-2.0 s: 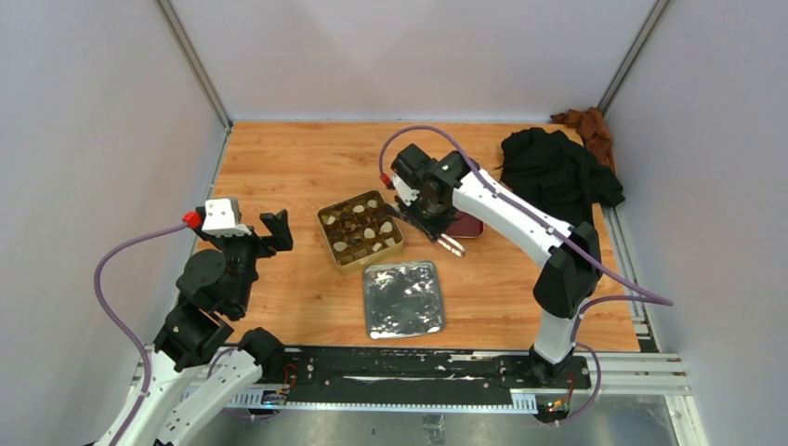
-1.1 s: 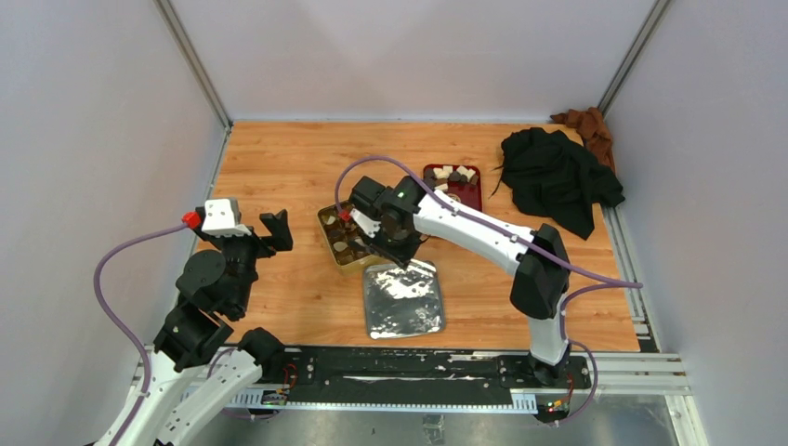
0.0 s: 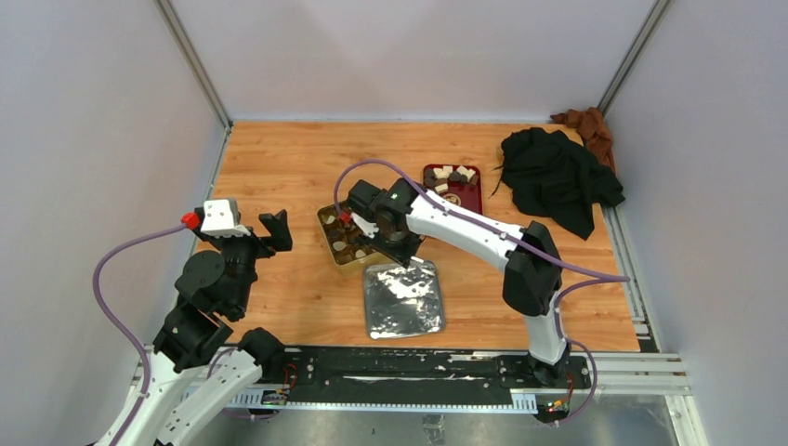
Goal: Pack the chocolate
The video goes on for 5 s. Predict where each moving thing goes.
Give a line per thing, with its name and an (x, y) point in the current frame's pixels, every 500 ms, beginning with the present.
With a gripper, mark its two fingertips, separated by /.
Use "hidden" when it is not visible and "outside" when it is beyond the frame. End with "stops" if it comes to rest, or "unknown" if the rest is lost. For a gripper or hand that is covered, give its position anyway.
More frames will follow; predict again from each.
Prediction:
metal tongs with black tips: (389, 245) (433, 223) (468, 206) (482, 204) (484, 206) (485, 207) stops
robot's right gripper: (406, 266)/(410, 260) (441, 232)/(447, 227) (472, 218)/(478, 214) (482, 222)/(490, 219) (488, 224)/(496, 221) (485, 218)/(494, 215) (485, 221)/(494, 218) (491, 227)/(496, 225) (492, 234)/(497, 232) (489, 231)/(496, 228) (486, 226)/(495, 221)

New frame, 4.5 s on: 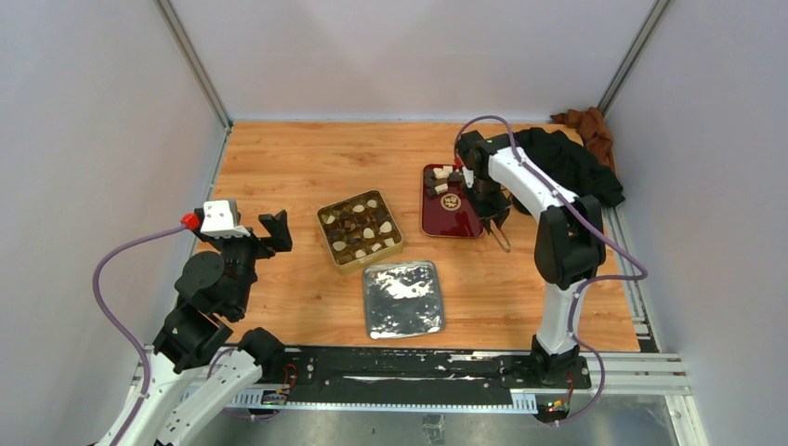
metal tongs with black tips: (490, 218) (486, 214) (483, 209) (483, 207) (485, 208) (477, 216) (446, 229) (413, 249) (390, 257) (384, 260) (384, 261)
robot's right gripper: (490, 232)/(497, 229) (486, 226)/(496, 222) (485, 227)/(495, 222) (486, 223)/(492, 220) (489, 223)/(494, 221) (481, 227)/(486, 224) (449, 242)/(453, 238) (419, 260)/(423, 256) (400, 270)/(403, 265) (395, 277)/(398, 272) (394, 278)/(397, 273)

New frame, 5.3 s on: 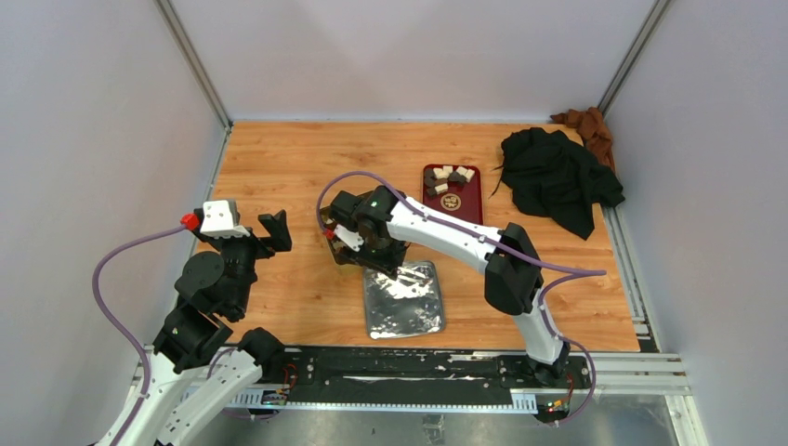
metal tongs with black tips: (384, 261) (382, 259) (385, 258) (433, 256) (482, 255) (504, 255) stops
robot's left gripper: (239, 213)/(283, 209) (239, 213)/(283, 209) (239, 213)/(282, 209) (239, 213)/(282, 209) (240, 213)/(283, 209) (241, 213)/(284, 209) (242, 213)/(286, 209) (243, 213)/(287, 209) (251, 216)/(293, 214) (269, 232)/(309, 233) (290, 242)/(326, 244)
robot's right gripper: (393, 279)/(397, 272) (391, 278)/(396, 269) (395, 274)/(399, 267) (444, 262)/(450, 257) (494, 263)/(502, 262) (498, 268)/(507, 268) (495, 267)/(513, 268) (479, 259)/(498, 259) (440, 288)/(452, 285) (433, 294)/(440, 292) (434, 291)/(434, 291)

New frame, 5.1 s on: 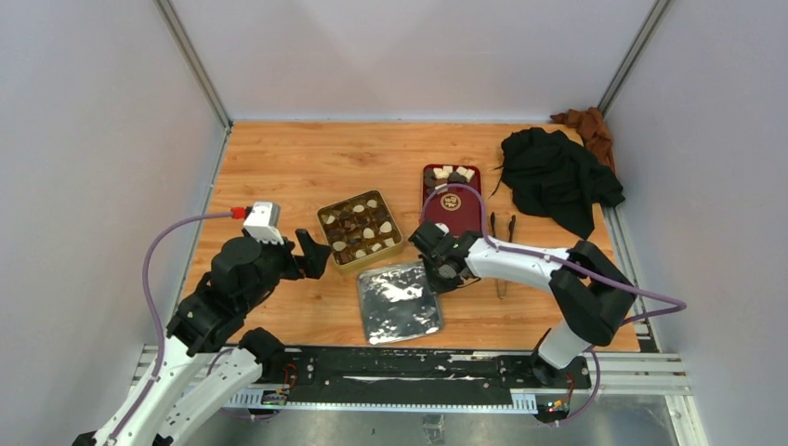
bear-print tin lid with silver underside: (399, 302) (398, 300) (398, 298) (395, 297) (393, 297) (393, 299) (395, 300) (399, 294) (405, 274) (429, 236) (421, 214)
robot's left gripper: (295, 244)/(330, 246) (327, 265)/(356, 265) (339, 283)/(365, 281) (346, 293)/(364, 291) (346, 296)/(358, 294) (356, 296)/(356, 296) (358, 290)/(358, 290) (361, 289)/(361, 289) (351, 259)/(368, 256) (340, 226)/(363, 222) (349, 220)/(368, 208)
robot's right gripper: (436, 292)/(436, 292) (442, 281)/(442, 281) (440, 286)/(440, 286) (430, 286)/(430, 286) (429, 286)/(429, 286) (429, 287)/(429, 287) (425, 284)/(433, 284) (417, 285)/(420, 285) (423, 261)/(424, 260) (447, 229)/(449, 227) (440, 220)/(442, 217)

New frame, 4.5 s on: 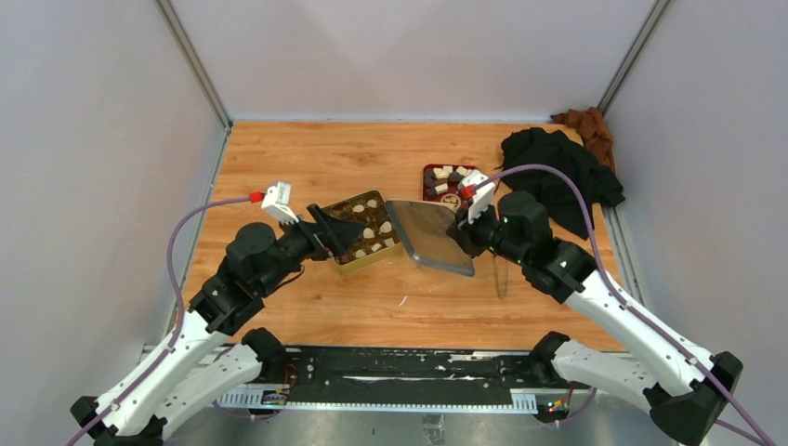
bear-print tin lid with silver underside: (430, 238) (421, 216) (423, 198) (416, 194) (408, 192) (401, 191) (369, 183) (359, 196) (361, 213) (364, 220) (366, 223)
robot's left gripper: (340, 227)/(363, 223) (348, 220)/(367, 209) (363, 217)/(379, 200) (385, 216)/(393, 197) (384, 207)/(386, 197) (379, 197)/(380, 194) (350, 186)/(351, 183) (345, 195)/(345, 193) (348, 214)/(349, 212) (346, 226)/(347, 222) (339, 237)/(342, 232)
robot's right gripper: (446, 229)/(449, 228) (441, 220)/(443, 218) (426, 208)/(427, 206) (412, 208)/(412, 207) (404, 209)/(405, 208) (402, 211)/(403, 208) (412, 222)/(425, 204) (428, 215)/(449, 196) (406, 207)/(425, 198) (390, 216)/(407, 213) (385, 217)/(401, 215)

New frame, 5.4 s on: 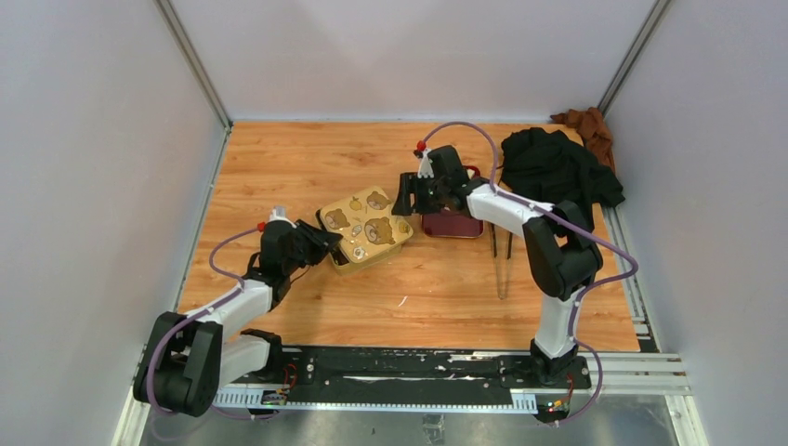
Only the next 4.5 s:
bear-print tin lid with silver underside: (364, 224) (363, 225) (361, 227) (360, 227) (364, 228) (371, 237) (371, 243) stops
gold tin box of chocolates: (359, 230) (359, 230) (359, 230) (359, 230) (365, 233) (372, 242) (372, 247) stops
robot's left gripper: (337, 239)/(340, 235) (333, 241)/(337, 235) (316, 242)/(329, 230) (312, 245)/(331, 231) (333, 243)/(343, 234) (340, 259)/(346, 254) (340, 261)/(345, 257) (328, 269)/(341, 259) (323, 257)/(337, 245) (330, 289)/(345, 279)
robot's right gripper: (392, 212)/(409, 210) (385, 217)/(400, 216) (379, 219)/(392, 217) (378, 220)/(392, 219) (379, 219)/(394, 219) (390, 235)/(404, 234) (392, 239)/(407, 237) (395, 244)/(410, 243) (402, 241)/(417, 241) (407, 254)/(421, 254)

